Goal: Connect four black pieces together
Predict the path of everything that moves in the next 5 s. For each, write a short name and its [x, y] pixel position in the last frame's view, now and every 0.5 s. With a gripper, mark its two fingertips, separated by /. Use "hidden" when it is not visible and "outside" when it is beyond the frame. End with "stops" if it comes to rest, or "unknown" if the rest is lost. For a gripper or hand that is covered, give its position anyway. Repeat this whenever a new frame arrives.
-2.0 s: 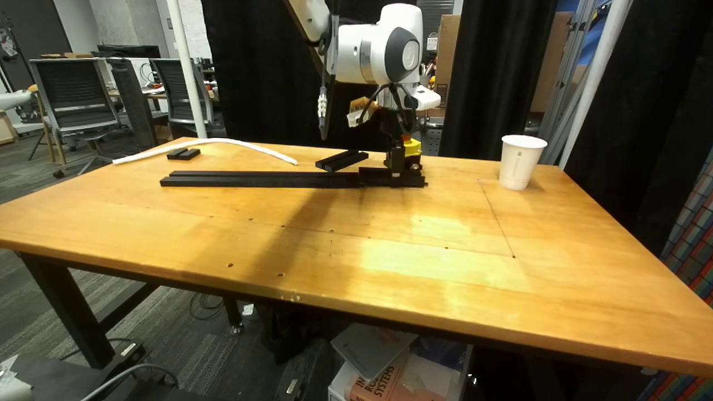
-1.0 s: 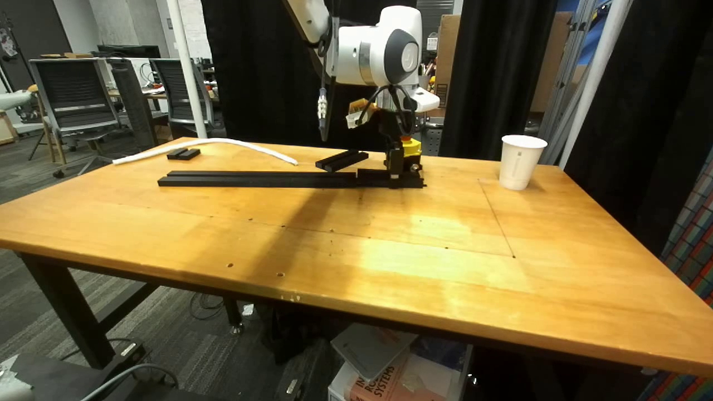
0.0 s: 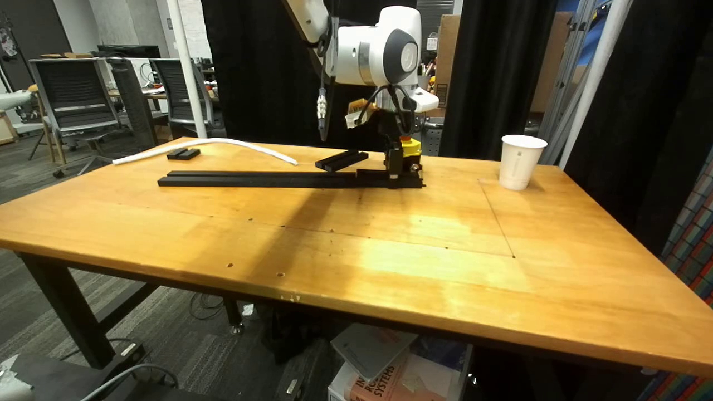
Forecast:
gripper: [394, 188]/[391, 177] [394, 188]/[391, 177] [393, 189]/[391, 178] [393, 189]/[390, 178] [393, 189]/[390, 179] [392, 190]/[390, 179] [391, 192]/[390, 181] [392, 193]/[391, 182] [392, 193]/[391, 183] [391, 198]/[390, 184] [382, 177]/[378, 161]

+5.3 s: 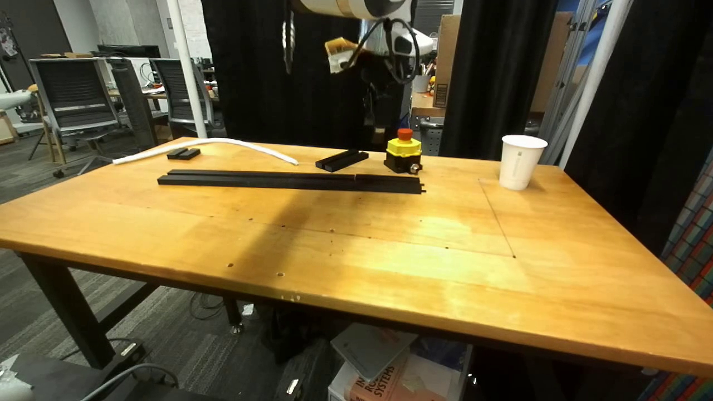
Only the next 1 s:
gripper: [379, 144]/[371, 128] [349, 113]/[326, 96] [300, 95]/[254, 84]

